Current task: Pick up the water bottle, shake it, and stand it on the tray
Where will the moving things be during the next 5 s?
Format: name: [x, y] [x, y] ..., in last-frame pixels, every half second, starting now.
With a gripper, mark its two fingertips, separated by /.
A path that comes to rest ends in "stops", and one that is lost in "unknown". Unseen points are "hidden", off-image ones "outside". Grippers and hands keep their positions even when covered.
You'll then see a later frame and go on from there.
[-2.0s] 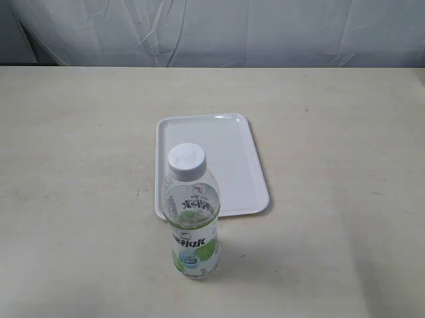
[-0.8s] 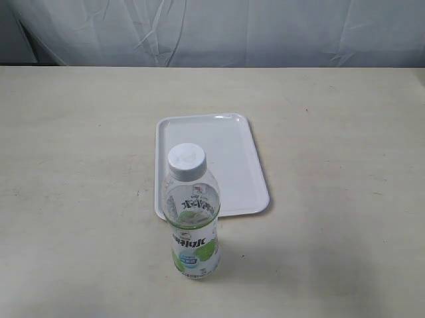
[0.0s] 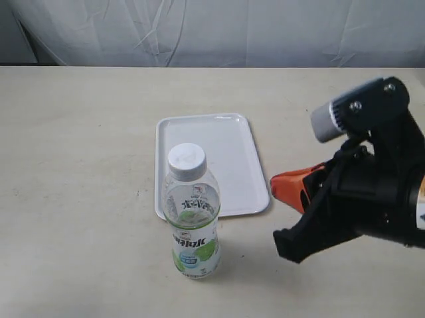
clear water bottle with white cap: [193, 215] [193, 215] [193, 215] [193, 215] [191, 204] [189, 208] [188, 209] [186, 207] [186, 192] [215, 138] [222, 113]
robot's right gripper: [276, 185]/[276, 185] [260, 200]/[260, 200] [241, 239]/[273, 216] [190, 260]/[234, 219] [173, 225]/[221, 197] [169, 232]/[215, 199] [163, 231]/[210, 195] [146, 220]/[193, 185] [152, 213]/[191, 189] [107, 216]/[154, 173] [214, 147]/[262, 125]

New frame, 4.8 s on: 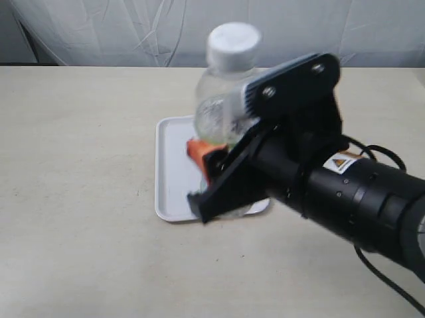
clear water bottle with white cap: [228, 123] [211, 99] [199, 70] [207, 56] [226, 69] [234, 66] [236, 72] [233, 84] [283, 97] [262, 118] [264, 114]
robot's right gripper: [188, 150]/[234, 122] [197, 137]/[247, 118] [163, 204]/[208, 175] [170, 189]/[219, 160] [206, 177]/[254, 148] [216, 123]/[270, 97] [200, 180]/[248, 150] [173, 168]/[226, 137] [252, 124]/[306, 106] [240, 132]/[293, 108] [238, 124]/[281, 101]

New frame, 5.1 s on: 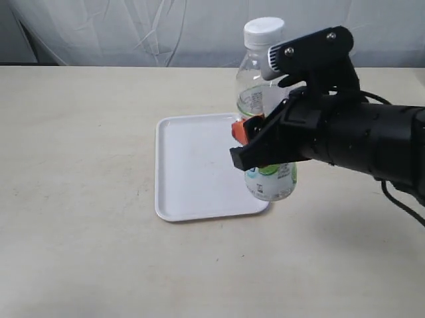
clear water bottle with white cap: [267, 113] [205, 144] [196, 127] [187, 111] [198, 106] [226, 104] [219, 96] [218, 106] [217, 117] stops
robot's right gripper: [234, 133]/[274, 111] [174, 160]/[204, 140] [182, 107]/[214, 90] [168, 130]/[198, 113] [163, 135]/[201, 105] [184, 118]/[226, 98] [194, 108]/[229, 93] [188, 122]/[220, 107] [194, 125]/[226, 110] [189, 130]/[231, 110] [196, 148]/[238, 130]

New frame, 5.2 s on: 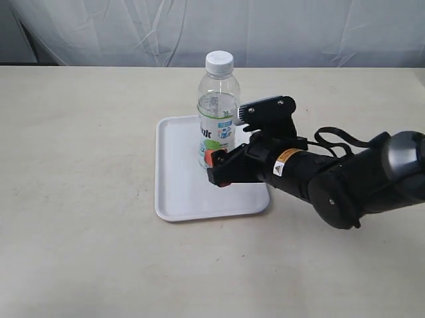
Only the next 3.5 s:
robot's right gripper: [209, 157]/[252, 140] [277, 175]/[277, 175] [322, 124]/[323, 124] [389, 163]/[389, 163] outside outside stops

